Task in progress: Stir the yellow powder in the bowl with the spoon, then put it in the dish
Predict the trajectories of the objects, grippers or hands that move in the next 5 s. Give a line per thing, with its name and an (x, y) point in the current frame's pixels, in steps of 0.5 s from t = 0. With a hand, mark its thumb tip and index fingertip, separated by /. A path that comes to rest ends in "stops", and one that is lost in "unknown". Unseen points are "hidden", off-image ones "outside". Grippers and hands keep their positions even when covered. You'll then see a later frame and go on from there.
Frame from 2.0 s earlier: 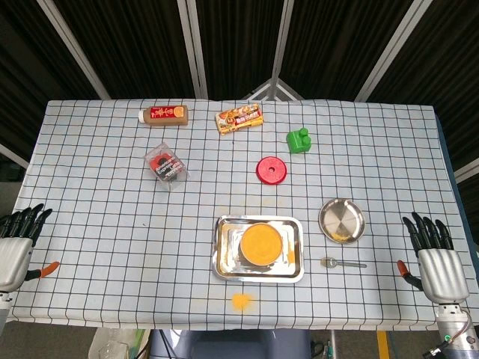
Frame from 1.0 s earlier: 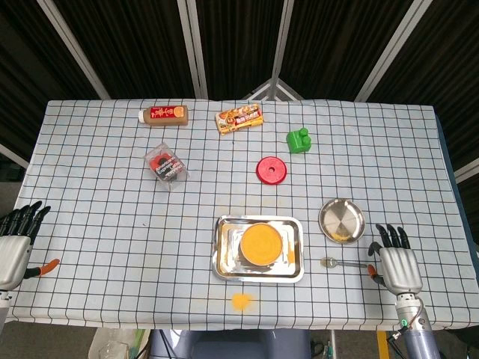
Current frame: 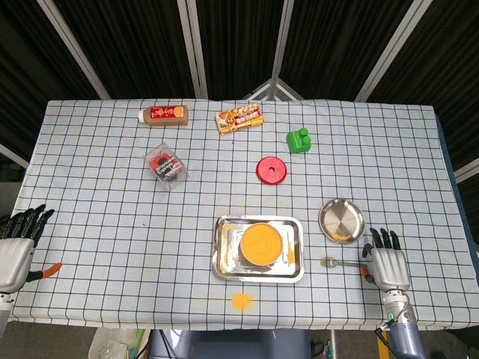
clear plastic spoon: (341, 263) (341, 263) (342, 260) (341, 256) (338, 250) (322, 244) (287, 244) (281, 244) (269, 246) stops
right robot hand: (363, 266)/(364, 257) (358, 268)/(360, 260) (360, 267)/(361, 262) (359, 265)/(361, 260) (355, 258)/(357, 253) (339, 251)/(341, 246) (306, 249)/(308, 245) (299, 248)/(301, 244) (288, 250)/(289, 244) (288, 247)/(289, 242) (287, 246)/(288, 240)

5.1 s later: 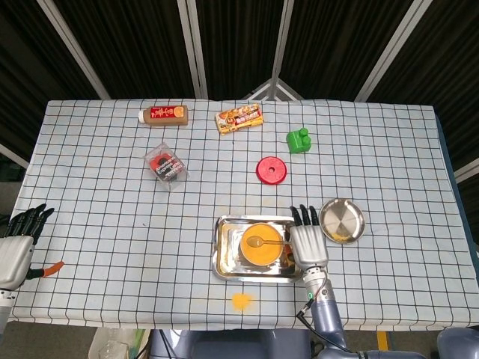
right robot hand: (287, 245)/(287, 240) (287, 245)/(286, 239) (287, 247)/(285, 235) (287, 249)/(285, 236) (289, 250)/(287, 235) (291, 249)/(289, 230) (290, 251)/(289, 245) (296, 251)/(295, 242) (302, 250)/(299, 238) stops

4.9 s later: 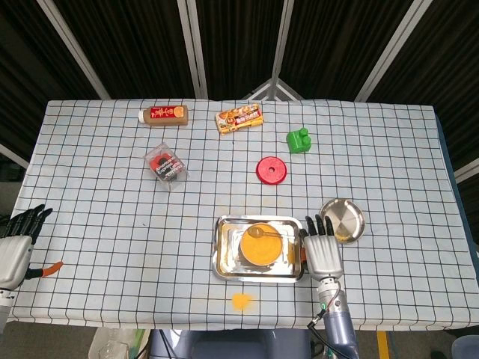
left robot hand: (62, 263)/(52, 209) (62, 263)/(52, 209) (62, 263)/(52, 209) (62, 262)/(52, 208) (59, 256)/(50, 202) stops
right robot hand: (302, 248)/(301, 236) (295, 251)/(293, 241) (295, 251)/(293, 239) (300, 253)/(296, 231) (294, 251)/(290, 219) (288, 245)/(285, 228) (285, 241)/(283, 227) (283, 238)/(281, 227) (281, 237)/(279, 228) (279, 237)/(277, 229) (278, 239)/(277, 232)

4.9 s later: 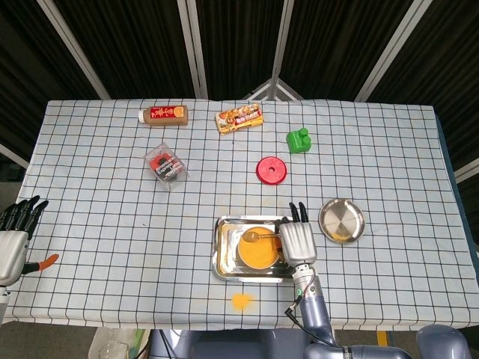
clear plastic spoon: (264, 236) (264, 236) (264, 236) (265, 241) (269, 238) (273, 241) (273, 244) (271, 246) (266, 249) stops
right robot hand: (278, 239)/(277, 232) (278, 239)/(277, 232) (278, 238)/(277, 232) (278, 243)/(277, 236) (281, 241)/(279, 234) (281, 243)/(279, 236) (279, 246)/(276, 239) (277, 250)/(273, 243) (272, 254)/(267, 246) (269, 254)/(263, 246) (268, 256)/(263, 247)

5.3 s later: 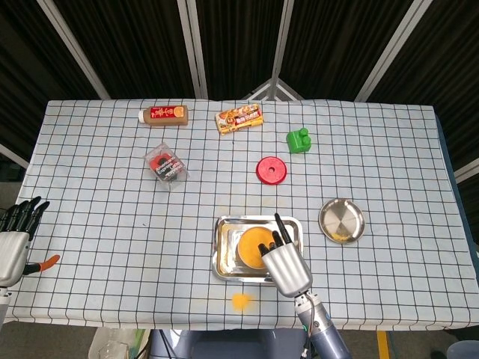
clear plastic spoon: (268, 252) (266, 255) (267, 254) (266, 249) (268, 248) (272, 250) (274, 254) (269, 250) (267, 244) (266, 240) (267, 238)
right robot hand: (268, 257)/(262, 248) (266, 258)/(260, 249) (266, 255)/(260, 245) (266, 249)/(260, 237) (269, 247)/(263, 236) (274, 250)/(268, 239) (277, 255)/(272, 245) (270, 250)/(264, 238) (268, 243)/(262, 230) (267, 240)/(261, 228) (269, 238)/(264, 226)

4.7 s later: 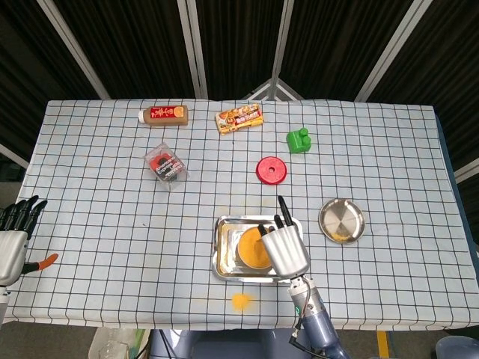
clear plastic spoon: (266, 240) (269, 236) (269, 238) (269, 245) (268, 250) (266, 244) (268, 240) (268, 245) (268, 251) (265, 257) (260, 259)
right robot hand: (266, 239)/(260, 227) (271, 236)/(266, 224) (272, 242)/(267, 231) (272, 251)/(267, 242) (269, 254)/(265, 245) (266, 246)/(263, 234) (268, 241)/(266, 229) (269, 252)/(266, 241) (269, 260)/(266, 249) (264, 262)/(261, 251) (257, 261)/(254, 250)

